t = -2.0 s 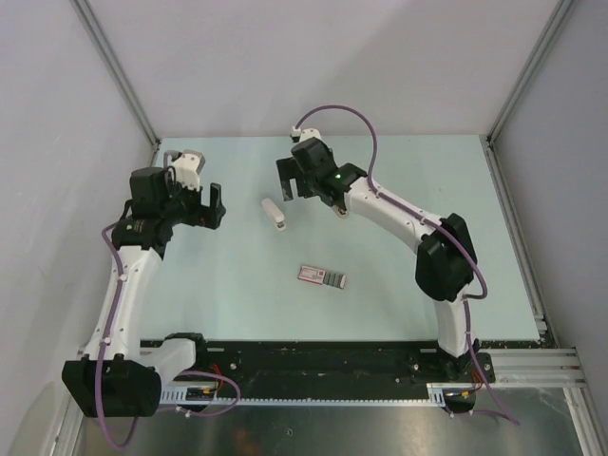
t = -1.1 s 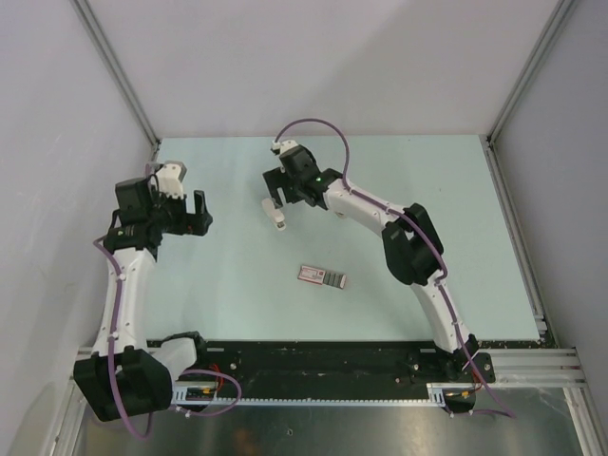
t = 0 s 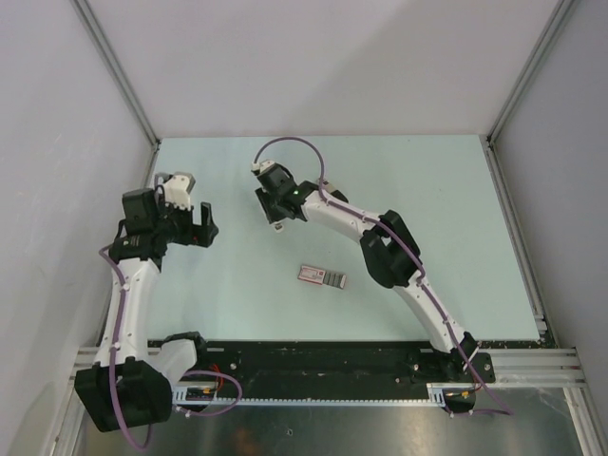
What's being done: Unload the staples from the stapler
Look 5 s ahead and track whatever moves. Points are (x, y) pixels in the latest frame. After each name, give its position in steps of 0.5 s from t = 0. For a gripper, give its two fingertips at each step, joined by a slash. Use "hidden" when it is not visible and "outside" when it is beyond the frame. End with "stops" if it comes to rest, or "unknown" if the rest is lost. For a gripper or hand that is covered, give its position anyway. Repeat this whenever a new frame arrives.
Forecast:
small white stapler: (274, 214) (243, 211) (236, 225) (237, 227) (238, 233) (244, 249) (250, 265) (254, 268) (257, 231) (257, 240) (262, 233)
robot's left gripper: (187, 223)/(217, 229) (215, 239)/(239, 251) (211, 250)/(233, 265) (213, 252)/(229, 264) (218, 259)/(221, 261) (211, 255)/(213, 258) (214, 252)/(215, 254) (215, 252)/(216, 255) (249, 264)/(256, 281) (198, 201)/(224, 221) (196, 199)/(222, 214)
robot's right gripper: (270, 217)/(277, 214) (245, 214)/(253, 213) (242, 230)/(249, 230) (235, 232)/(241, 232) (236, 237)/(242, 238) (240, 248)/(246, 247) (250, 279)/(256, 275) (254, 280)/(260, 276) (256, 243)/(263, 240) (266, 249)/(273, 246) (267, 242)/(274, 238)

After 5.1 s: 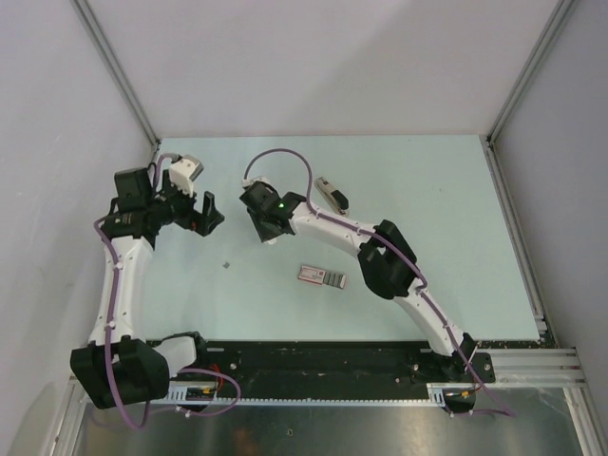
black and beige stapler: (333, 197) (333, 197) (333, 197) (333, 197) (333, 197) (330, 198) (312, 204) (294, 211) (287, 220) (288, 217) (289, 213)
robot's left gripper: (197, 201)/(223, 216) (199, 207)/(225, 222) (200, 209)/(225, 223) (203, 209)/(227, 224) (213, 212)/(236, 228) (217, 212)/(241, 229) (245, 224)/(264, 243) (262, 227)/(278, 245) (273, 232)/(287, 249) (279, 235)/(288, 248) (278, 240)/(278, 240)
robot's right gripper: (266, 236)/(273, 233) (260, 236)/(269, 232) (265, 233)/(284, 226) (323, 181)/(347, 175) (328, 195)/(346, 190) (335, 198)/(341, 196) (322, 211)/(328, 211) (290, 212)/(297, 213) (281, 226)/(288, 227) (284, 220)/(291, 221) (285, 226)/(292, 227)

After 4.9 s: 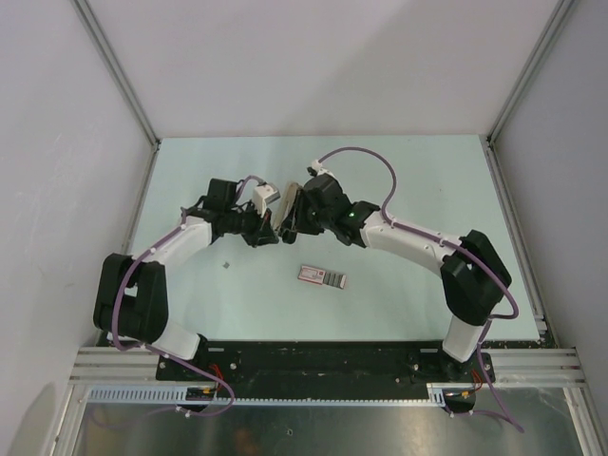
black and beige stapler: (289, 213) (292, 216) (300, 220) (304, 225) (307, 231) (310, 220) (324, 201) (340, 195) (341, 208) stops
robot's left gripper: (278, 239)/(278, 239) (272, 236)/(272, 236) (272, 225)/(272, 225) (273, 206)/(273, 206) (272, 207)/(272, 207) (282, 225)/(282, 225) (302, 229)/(309, 243) (255, 177)/(274, 194) (234, 185)/(257, 199) (228, 193)/(251, 206) (259, 216)/(275, 241)
robot's right gripper: (285, 225)/(292, 226) (291, 234)/(298, 234) (301, 244)/(308, 243) (304, 243)/(312, 242) (309, 256)/(317, 255) (310, 235)/(317, 235) (321, 208)/(327, 208) (342, 210)/(349, 210) (340, 210)/(347, 210) (328, 205)/(347, 203) (333, 197)/(354, 194)

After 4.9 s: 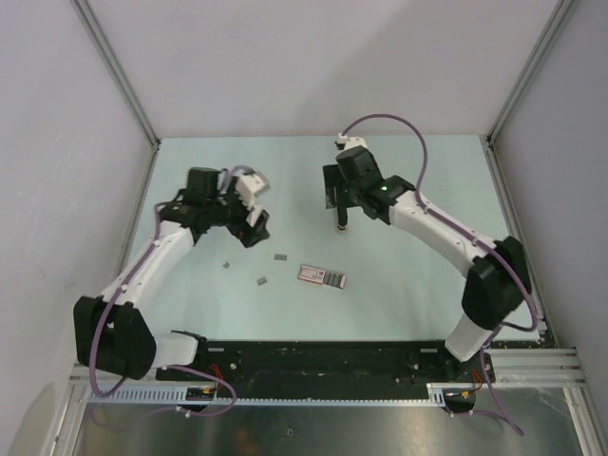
grey staple strip: (280, 256) hidden hidden hidden hidden hidden hidden (309, 174) (314, 172) (315, 173) (317, 178)
robot's left gripper: (251, 212)/(269, 234) (273, 235)/(278, 262) (278, 238)/(282, 264) (282, 246)/(284, 265) (282, 251)/(284, 261) (284, 255)/(284, 258) (295, 230)/(295, 230) (309, 172)/(309, 172) (317, 169)/(317, 169) stops
robot's right gripper: (329, 197)/(351, 194) (348, 196)/(360, 195) (347, 200)/(357, 199) (347, 201)/(355, 201) (348, 201)/(350, 201) (348, 201)/(350, 201) (344, 195)/(358, 195) (329, 189)/(340, 188) (310, 183)/(318, 181) (301, 183)/(307, 181) (305, 180)/(307, 180)

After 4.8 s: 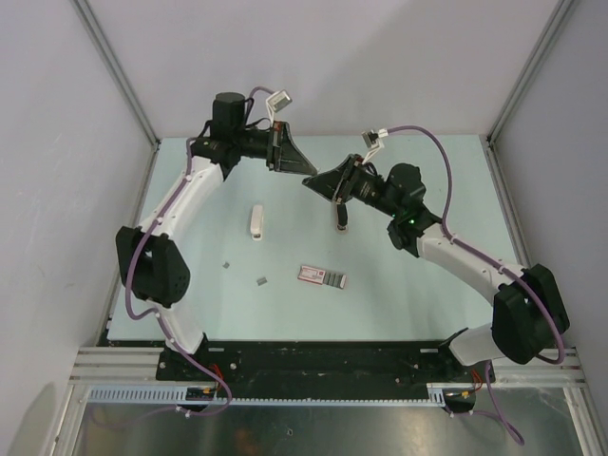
grey staple strip: (315, 175) (321, 186) (344, 220) (363, 247) hidden hidden hidden hidden hidden hidden hidden
robot's left gripper: (317, 172)/(317, 172) (313, 175)/(314, 176) (307, 194)/(313, 199) (312, 233)/(316, 241) (319, 251)/(322, 259) (316, 258)/(318, 266) (311, 263)/(314, 271) (306, 257)/(312, 269) (277, 208)/(288, 221) (278, 224)/(288, 235) (276, 224)/(286, 235)
robot's right gripper: (304, 180)/(307, 179) (309, 186)/(309, 186) (339, 227)/(339, 227) (365, 255)/(365, 255) (366, 268)/(366, 268) (368, 266)/(368, 266) (367, 266)/(367, 266) (353, 284)/(353, 284) (335, 288)/(335, 288) (333, 290)/(333, 290) (330, 290)/(333, 289)

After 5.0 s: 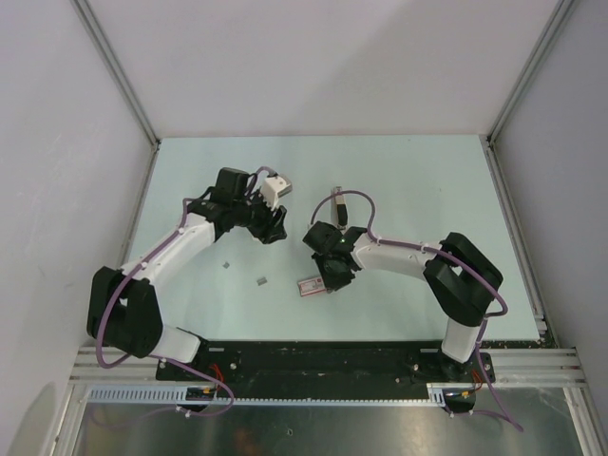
robot's left gripper: (276, 224)/(286, 235) (276, 223)/(286, 235) (276, 222)/(286, 234) (271, 221)/(282, 233) (269, 222)/(280, 233) (269, 223)/(279, 234) (268, 227)/(278, 238) (261, 244)/(271, 258) (253, 262)/(265, 283) (253, 267)/(265, 288) (257, 273)/(266, 290)
robot's right gripper: (330, 290)/(333, 289) (326, 288)/(334, 285) (337, 284)/(337, 284) (334, 293)/(334, 293) (331, 290)/(331, 290) (332, 287)/(332, 287) (329, 281)/(329, 281) (327, 265)/(335, 263) (334, 257)/(344, 255) (342, 259)/(351, 258) (343, 259)/(349, 258)

